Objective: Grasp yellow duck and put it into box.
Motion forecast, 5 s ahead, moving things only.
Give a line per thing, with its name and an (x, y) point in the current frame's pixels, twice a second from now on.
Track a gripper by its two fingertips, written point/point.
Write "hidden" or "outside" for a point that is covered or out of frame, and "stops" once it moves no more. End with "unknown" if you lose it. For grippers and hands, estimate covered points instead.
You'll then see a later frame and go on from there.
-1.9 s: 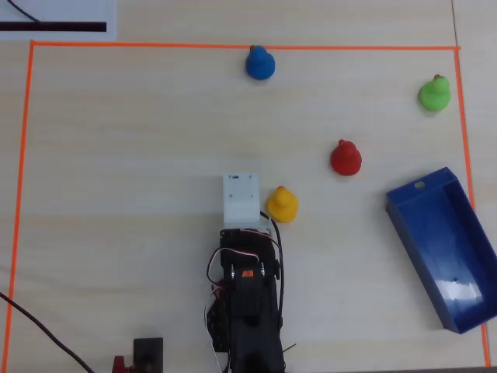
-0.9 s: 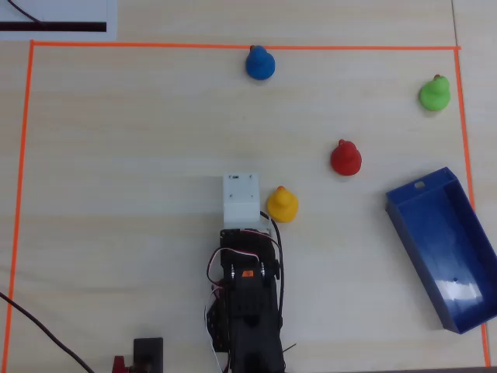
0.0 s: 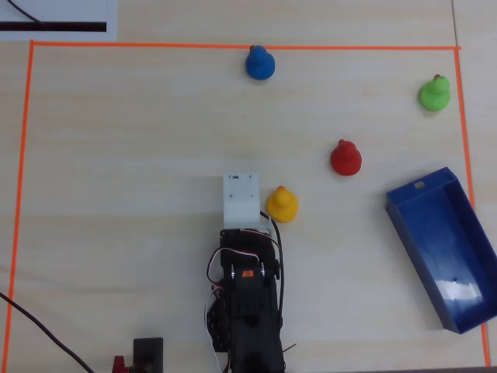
yellow rubber duck: (283, 204) (283, 204) (283, 204) (283, 204) (283, 204) (283, 204) (283, 204) (283, 204) (283, 204) hidden (315, 194)
gripper: (244, 233)/(244, 233) (244, 233)/(244, 233) (244, 233)/(244, 233) (244, 233)/(244, 233) (244, 233)/(244, 233) (244, 233)/(244, 233) (249, 192)/(249, 192) (289, 173)/(279, 169) (297, 202)/(279, 194) (302, 201)/(294, 198) (320, 183)/(316, 180)

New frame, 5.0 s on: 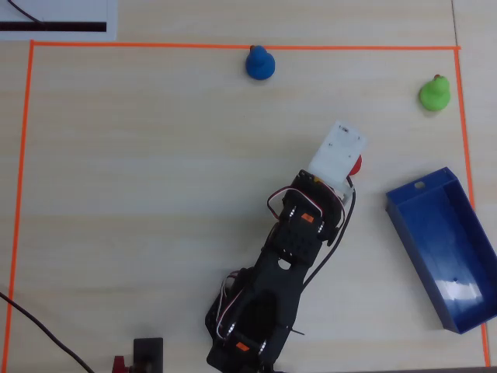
yellow rubber duck: (315, 194) hidden hidden hidden (434, 232) stops
gripper: (320, 183)/(316, 180) (395, 174)/(393, 170) (452, 203)/(450, 198) (475, 221)/(475, 216) (456, 238)/(455, 226) (466, 236)/(468, 222) (367, 167)/(367, 167) (247, 231)/(247, 231) (243, 236)/(243, 236) (241, 232)/(241, 232) (241, 232)/(241, 232)

